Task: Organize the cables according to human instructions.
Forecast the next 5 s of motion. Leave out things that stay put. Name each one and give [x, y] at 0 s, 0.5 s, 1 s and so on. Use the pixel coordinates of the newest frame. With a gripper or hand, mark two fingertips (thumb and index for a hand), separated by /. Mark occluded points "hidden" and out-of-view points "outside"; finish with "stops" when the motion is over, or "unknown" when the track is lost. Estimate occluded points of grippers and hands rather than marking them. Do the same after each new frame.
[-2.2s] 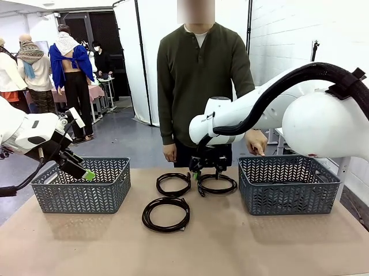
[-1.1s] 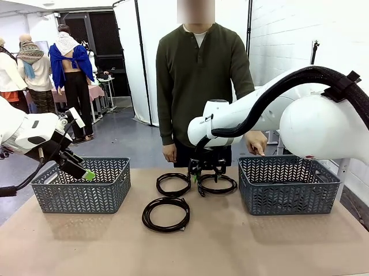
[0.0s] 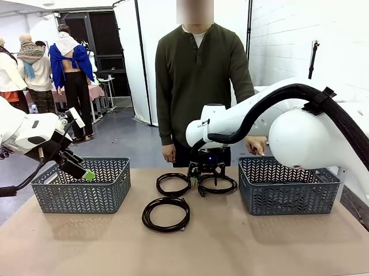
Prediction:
coiled black cable: [217, 184] [217, 184] [218, 184] [219, 184] [220, 182] [215, 174] [207, 162] [211, 155] [212, 155] [212, 156] [222, 150]
hand on the right: [254, 154]/[264, 155] [254, 154]/[264, 155] [254, 154]/[264, 156] [254, 154]/[264, 156] [254, 154]/[264, 155] [248, 155]/[255, 156] [237, 156]/[240, 156] [234, 157]/[237, 159] stops
robot's right gripper: [214, 186]/[194, 185] [215, 188]/[195, 188] [211, 187]/[197, 188] [205, 186]/[200, 186] [203, 184]/[201, 184] [199, 169]/[196, 169] [196, 165]/[194, 166] [208, 158]/[206, 160] [209, 159]/[208, 161] [209, 159]/[207, 161] [221, 152]/[220, 154]

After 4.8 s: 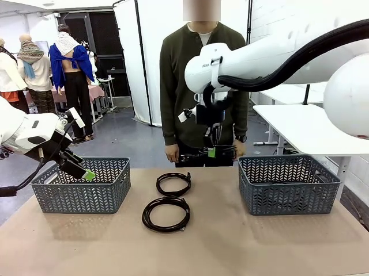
coiled black cable: [214, 152] [234, 146] [259, 148] [280, 151] [284, 154] [285, 157] [284, 171] [283, 189] stops
robot's right gripper: [213, 155]/[212, 157] [235, 149]/[235, 151] [262, 153]/[263, 154] [285, 155]/[286, 157] [290, 159]/[291, 161] [288, 162]/[289, 164] [286, 160]/[288, 164] [284, 152]/[287, 162] [284, 151]/[286, 163] [284, 151]/[286, 163] [282, 149]/[283, 161]

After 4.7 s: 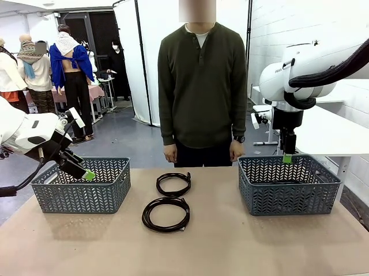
hand on the left: [175, 160]/[174, 162] [175, 160]/[174, 163] [174, 160]/[173, 163] [175, 160]/[174, 162] [173, 160]/[172, 162] [170, 161]/[168, 164] [157, 161]/[156, 164] [155, 163]/[153, 166] [152, 164]/[151, 167] [167, 162]/[165, 164] [174, 159]/[173, 162]
hand on the right: [231, 159]/[234, 161] [230, 159]/[233, 161] [229, 159]/[231, 161] [230, 158]/[232, 160] [233, 157]/[236, 159] [251, 153]/[258, 154] [252, 153]/[263, 155] stops
robot's right gripper: [284, 151]/[286, 163] [276, 145]/[273, 156] [253, 140]/[247, 152] [239, 154]/[232, 167] [233, 164]/[226, 177] [233, 164]/[226, 177] [233, 164]/[226, 177] [233, 164]/[226, 177] [233, 164]/[226, 177] [226, 163]/[216, 175] [216, 173]/[199, 181]

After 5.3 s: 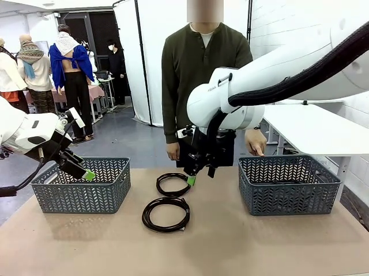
robot's right gripper: [209, 178]/[190, 185] [207, 179]/[188, 186] [208, 179]/[188, 185] [208, 190]/[185, 194] [209, 200]/[185, 204] [206, 205]/[182, 208] [206, 205]/[182, 208] [206, 205]/[182, 208] [204, 208]/[179, 210] [203, 210]/[178, 212] [204, 211]/[180, 213]

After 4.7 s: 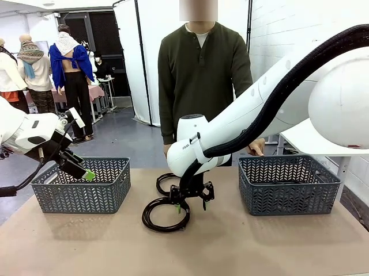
large coiled black cable: [166, 214] [166, 214] [168, 214] [173, 212] [177, 210] [183, 199] [202, 185] [220, 170] [223, 170] [239, 165] [261, 156]
hand on the right: [254, 154]/[263, 155] [254, 154]/[263, 155] [254, 154]/[263, 155] [254, 154]/[263, 155] [254, 154]/[263, 155] [253, 154]/[263, 155] [244, 155]/[250, 156] [234, 155]/[237, 158] [234, 157]/[237, 159] stops
robot's right gripper: [203, 210]/[179, 212] [204, 212]/[181, 214] [202, 212]/[185, 214] [197, 212]/[193, 212] [198, 211]/[195, 212] [204, 189]/[201, 190] [217, 164]/[216, 166] [223, 157]/[223, 158] [223, 157]/[222, 159] [244, 150]/[244, 152] [257, 146]/[257, 147]

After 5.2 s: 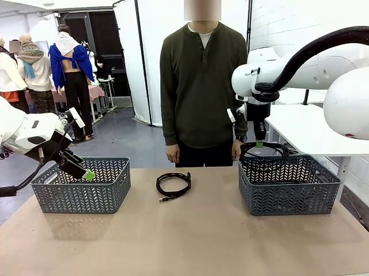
large coiled black cable: [264, 155] [269, 155] [271, 160] [273, 171] [273, 187] stops
robot's right gripper: [259, 146]/[259, 148] [263, 146]/[264, 148] [266, 152]/[267, 153] [266, 153]/[267, 154] [266, 150]/[269, 156] [267, 146]/[272, 155] [267, 146]/[272, 155] [266, 146]/[272, 155] [261, 137]/[262, 144] [252, 143]/[248, 151] [239, 163]/[234, 175]

